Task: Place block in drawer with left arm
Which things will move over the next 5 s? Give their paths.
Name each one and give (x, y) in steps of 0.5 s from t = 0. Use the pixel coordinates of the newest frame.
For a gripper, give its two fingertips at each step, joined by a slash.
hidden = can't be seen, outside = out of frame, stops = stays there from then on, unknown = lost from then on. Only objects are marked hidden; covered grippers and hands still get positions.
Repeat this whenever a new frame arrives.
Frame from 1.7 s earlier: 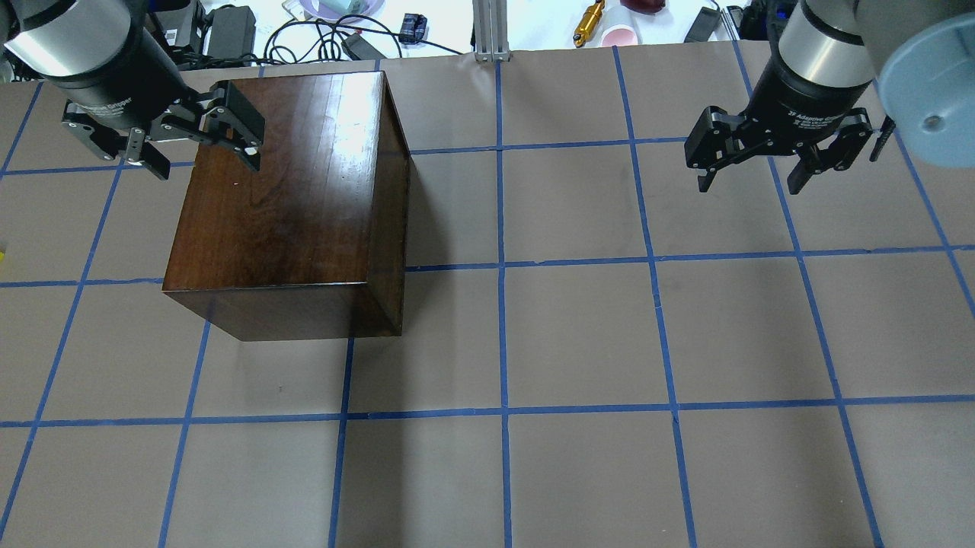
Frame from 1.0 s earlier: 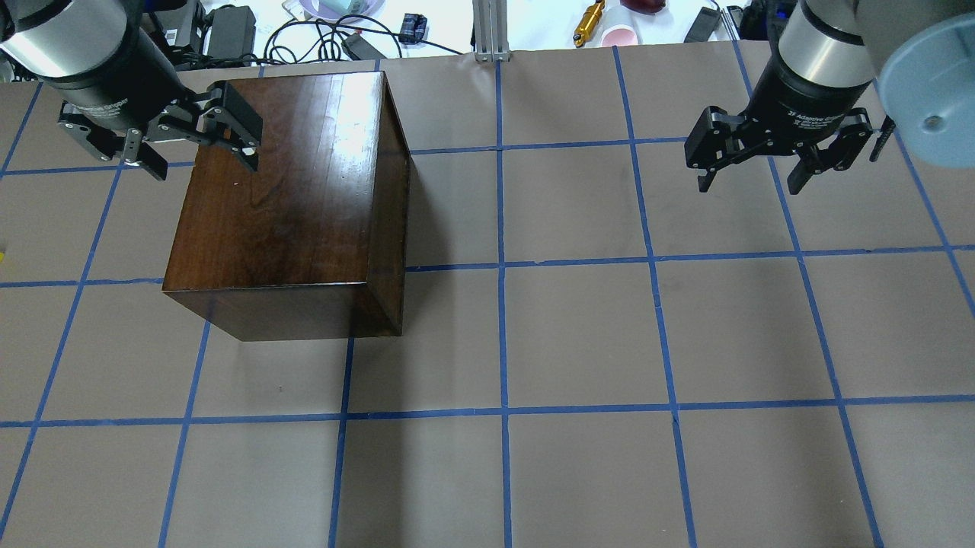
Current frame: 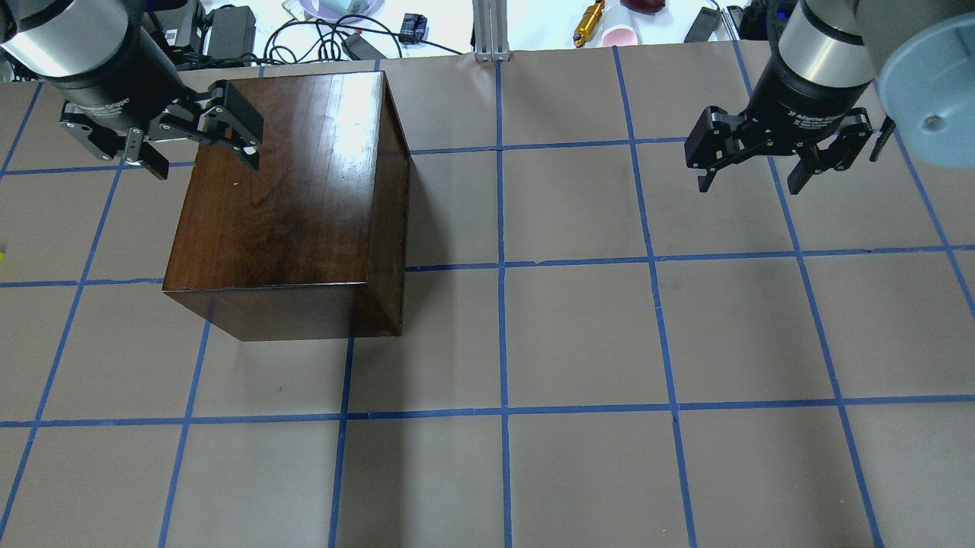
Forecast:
robot's left gripper: (170, 171)/(255, 163) (169, 171)/(254, 164) (166, 169)/(249, 161) (138, 147)/(214, 143) (95, 146)/(163, 144) (49, 144)/(120, 144) (61, 154)/(125, 156) (52, 172)/(112, 169) (74, 196)/(123, 180) (118, 212)/(155, 190) (134, 213)/(169, 197)

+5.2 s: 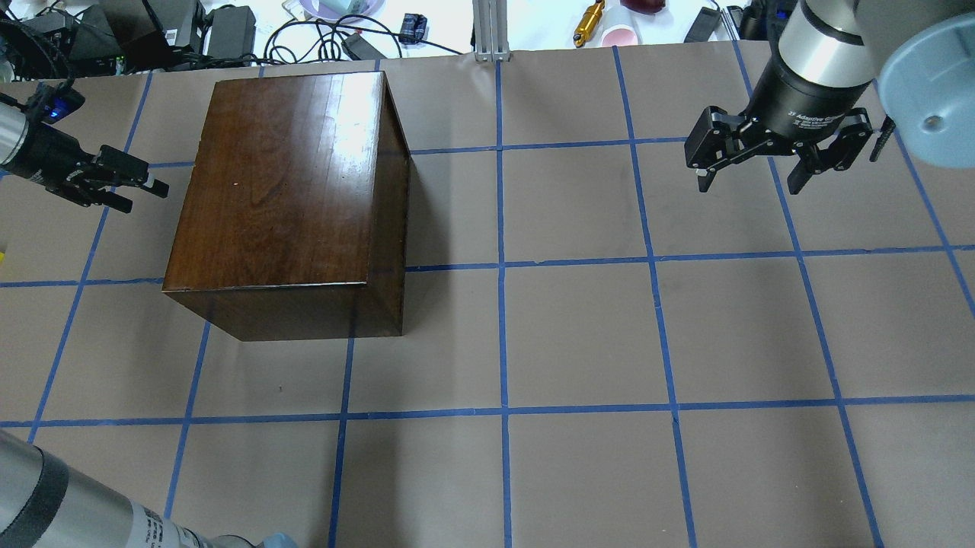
wooden drawer: hidden hidden hidden hidden hidden hidden (241, 204) (231, 204) (219, 205) (210, 205) (203, 206)
robot's left gripper: (137, 210)/(171, 195) (160, 202)/(193, 189) (167, 204)/(200, 191) (176, 208)/(208, 195) (180, 211)/(212, 198) (180, 212)/(212, 199) (179, 211)/(208, 201) (164, 214)/(195, 205) (151, 215)/(183, 207) (137, 218)/(170, 209) (127, 218)/(159, 209)

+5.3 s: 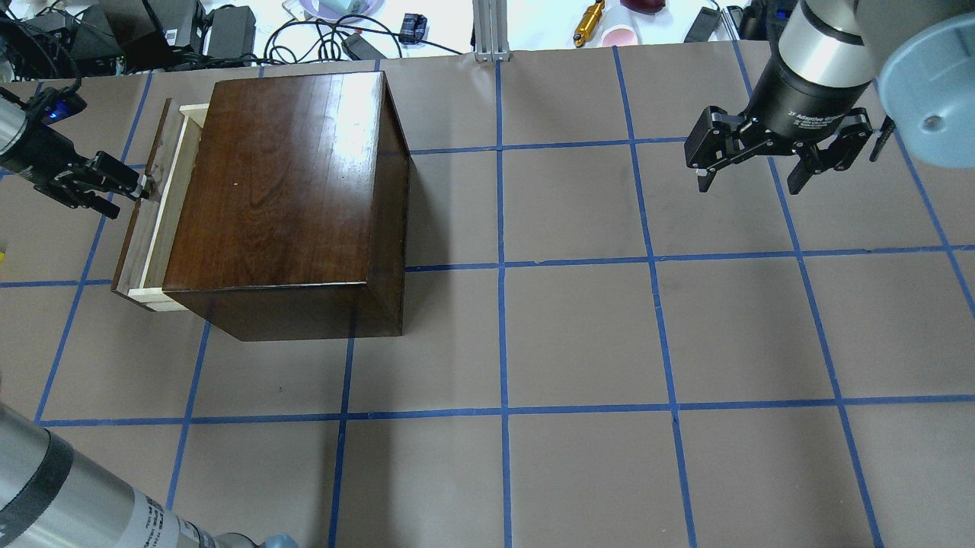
wooden drawer: (197, 207) (190, 208) (182, 209) (175, 210) (170, 210) (163, 210) stops
robot's left gripper: (122, 217)/(155, 207) (113, 221)/(146, 212) (103, 225)/(137, 216) (94, 227)/(128, 220) (84, 226)/(120, 220) (75, 226)/(112, 221) (68, 221)/(107, 216) (46, 208)/(90, 204) (1, 198)/(50, 197) outside/(21, 208) outside

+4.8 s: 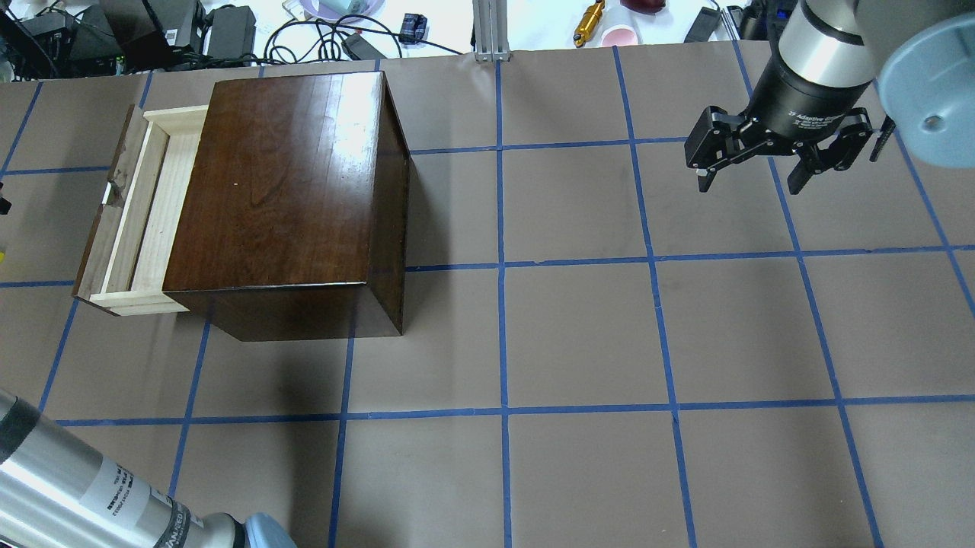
yellow block: (0, 254) (0, 254) (0, 254) (0, 257) (0, 259) hidden hidden hidden hidden (24, 190) (87, 185)
robot's left gripper: outside/(7, 212) outside outside outside outside outside outside outside outside (12, 170)/(45, 171) (94, 162)/(127, 160)

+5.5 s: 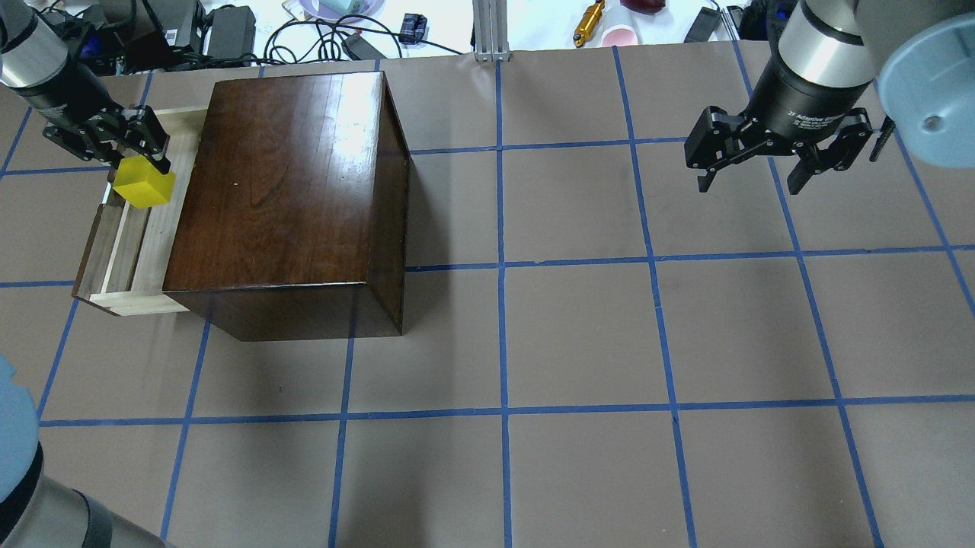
yellow block: (143, 181) (153, 196) (165, 209) stops
robot's left gripper: (136, 174)/(168, 171) (156, 198)/(187, 194) (164, 204)/(198, 201) (128, 183)/(185, 178) (75, 158)/(142, 152) (40, 157)/(116, 152) (89, 158)/(169, 150) (174, 159)/(254, 147) (206, 162)/(285, 152) (215, 148)/(291, 141) (211, 143)/(288, 136)

